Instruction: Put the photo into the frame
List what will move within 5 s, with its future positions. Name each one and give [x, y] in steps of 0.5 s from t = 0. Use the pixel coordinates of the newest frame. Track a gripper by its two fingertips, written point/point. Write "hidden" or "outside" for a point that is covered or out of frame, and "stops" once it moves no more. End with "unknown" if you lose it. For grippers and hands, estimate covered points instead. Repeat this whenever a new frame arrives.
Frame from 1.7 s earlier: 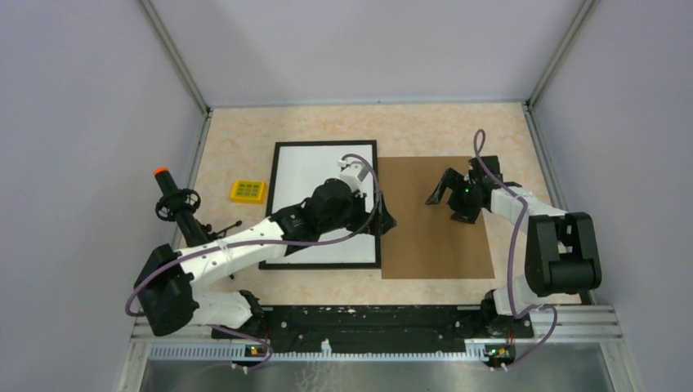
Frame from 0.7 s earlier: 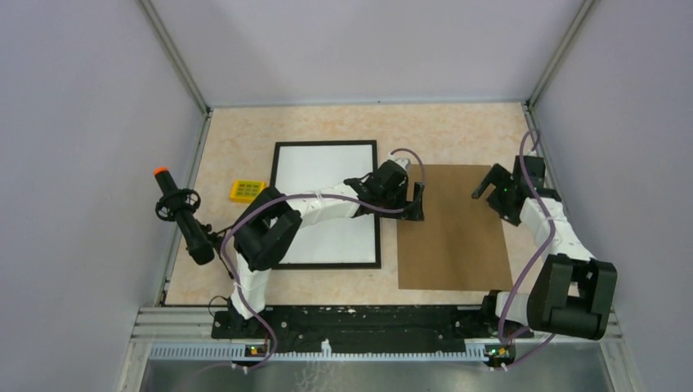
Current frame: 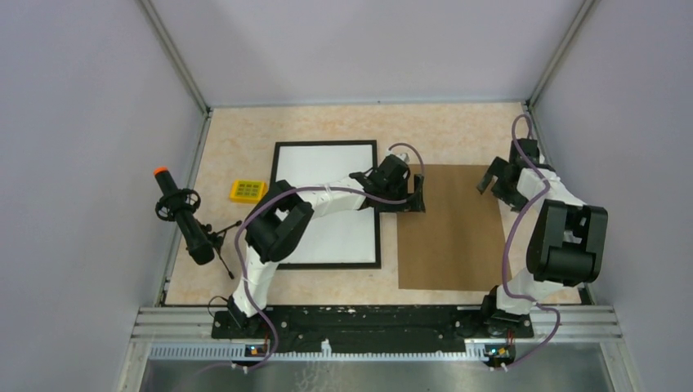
brown backing board: [450, 226] [450, 226] [450, 225] [449, 225] [448, 223] [437, 229] [429, 231] [417, 231] [408, 229] stops
robot's left gripper: [397, 210]/[424, 209] [389, 204]/[415, 201] [391, 202]/[417, 201] [399, 193]/[424, 192] [400, 188]/[425, 189] [400, 190]/[425, 190] [404, 184]/[429, 182] [434, 190]/[456, 190] [359, 198]/[381, 195] [352, 219]/[373, 213] [359, 217]/[368, 213]
robot's right gripper: [485, 193]/[512, 209] [478, 197]/[505, 211] [475, 195]/[503, 207] [470, 194]/[498, 204] [469, 194]/[498, 204] [465, 209]/[494, 219] [467, 208]/[495, 220] [441, 200]/[464, 213] [441, 200]/[464, 213] [438, 198]/[460, 211] [437, 196]/[459, 208]

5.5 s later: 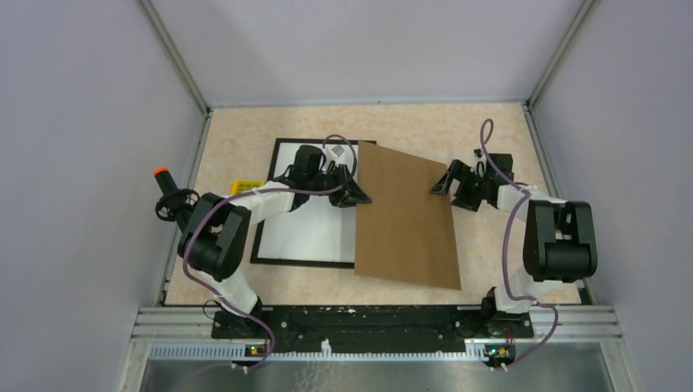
brown backing board: [405, 215] [394, 205] [375, 178] [376, 171] [384, 169] [406, 150] [437, 109] [446, 111] stops
black picture frame: [318, 201] [318, 201] [318, 201] [318, 201] [318, 201] [318, 201] [318, 201] [318, 201] [318, 201] [323, 203] [332, 206]
robot's left gripper: [369, 202]/[371, 200] [364, 195]/[364, 195] [337, 168]/[337, 168] [332, 161]/[332, 161] [331, 163]/[333, 159] [299, 180]/[320, 172] [347, 213]/[364, 209] [370, 211]/[382, 210] [372, 209]/[385, 209] [361, 212]/[376, 211] [381, 215]/[385, 215]
robot's right gripper: [430, 191]/[451, 203] [424, 196]/[442, 207] [413, 194]/[424, 203] [421, 194]/[422, 197] [425, 185]/[425, 185] [449, 163]/[449, 164] [464, 119]/[464, 119] [478, 125]/[478, 125] stops

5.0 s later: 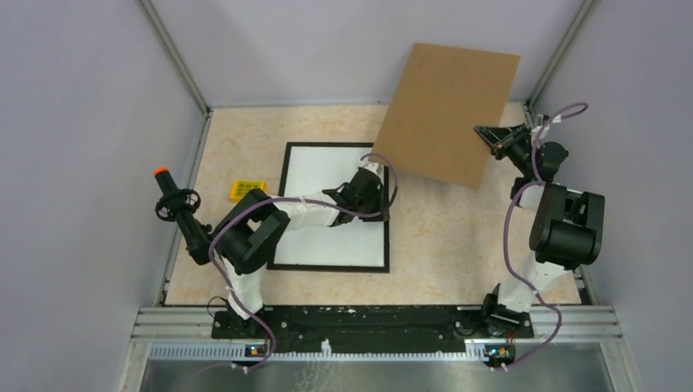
brown backing board: [447, 115] [458, 115] [440, 140] [386, 182] [379, 199] [374, 202] [370, 205] [367, 208] [366, 210] [363, 212] [360, 212]
black picture frame: [332, 206] [363, 222] stops
robot's left gripper: [384, 216]/[389, 216] [416, 235]/[425, 235] [357, 206]/[383, 212] [287, 218]/[314, 208] [296, 228]/[318, 217] [302, 231]/[321, 221] stops
robot's right gripper: [477, 126]/[477, 126] [487, 124]/[487, 125] [474, 143]/[474, 143] [416, 184]/[416, 184] [412, 192]/[412, 192] [403, 198]/[403, 199] [398, 200]/[398, 200] [401, 205]/[401, 205] [397, 211]/[397, 211] [393, 211]/[393, 212] [392, 214]/[392, 214]

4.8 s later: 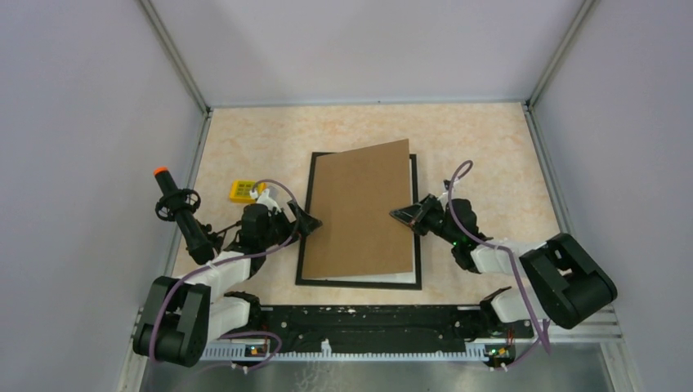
robot's right gripper: [391, 212]/[391, 212] [391, 218]/[398, 221] [389, 225]/[414, 228] [402, 225]/[431, 225] [395, 227]/[411, 228] [414, 224]/[430, 225] [427, 245]/[432, 246] [425, 250]/[427, 250] [426, 247]/[428, 247] [424, 247]/[426, 247] [419, 245]/[423, 246]

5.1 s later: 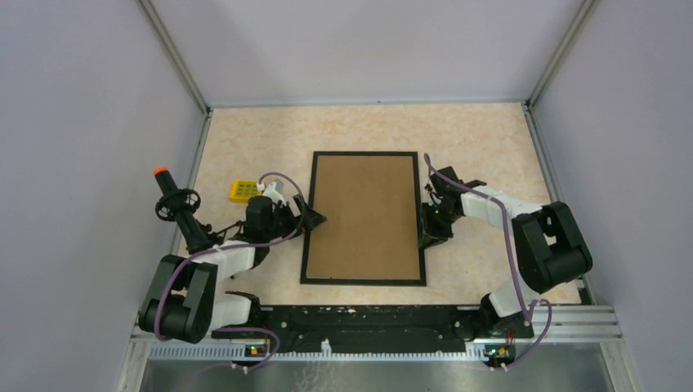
robot's right gripper: [418, 245]/[423, 246] [417, 246]/[424, 246] [410, 241]/[430, 240] [419, 198]/[425, 200] [421, 205]/[424, 206] [424, 204]/[427, 204] [423, 205]/[426, 205] [420, 205]/[424, 206] [411, 201]/[420, 201] [413, 172]/[427, 174] [416, 176]/[421, 177]

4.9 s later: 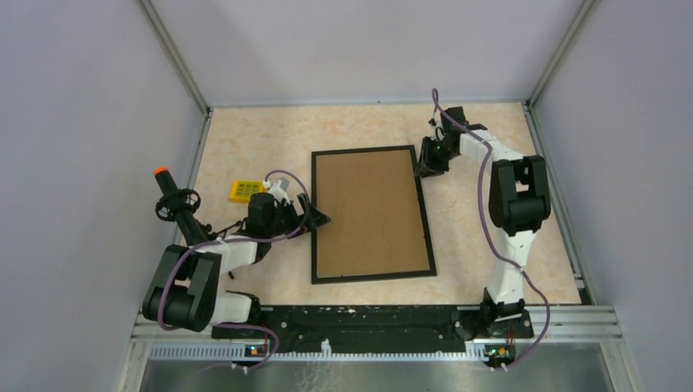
robot's left gripper: [311, 226]/[329, 219] [312, 226]/[330, 219] [312, 226]/[330, 219] [313, 226]/[330, 219] [313, 226]/[330, 219] [313, 227]/[330, 219] [312, 227]/[330, 219] [309, 233]/[328, 224] [311, 238]/[330, 227] [320, 213]/[338, 201] [351, 167]/[373, 162]
robot's right gripper: [416, 175]/[421, 176] [420, 168]/[424, 169] [415, 167]/[419, 168] [413, 166]/[417, 167] [405, 159]/[409, 159] [399, 158]/[408, 154] [384, 161]/[403, 153] [411, 161]/[429, 160] [414, 197]/[426, 197] [425, 211]/[431, 212] [395, 253]/[415, 256]

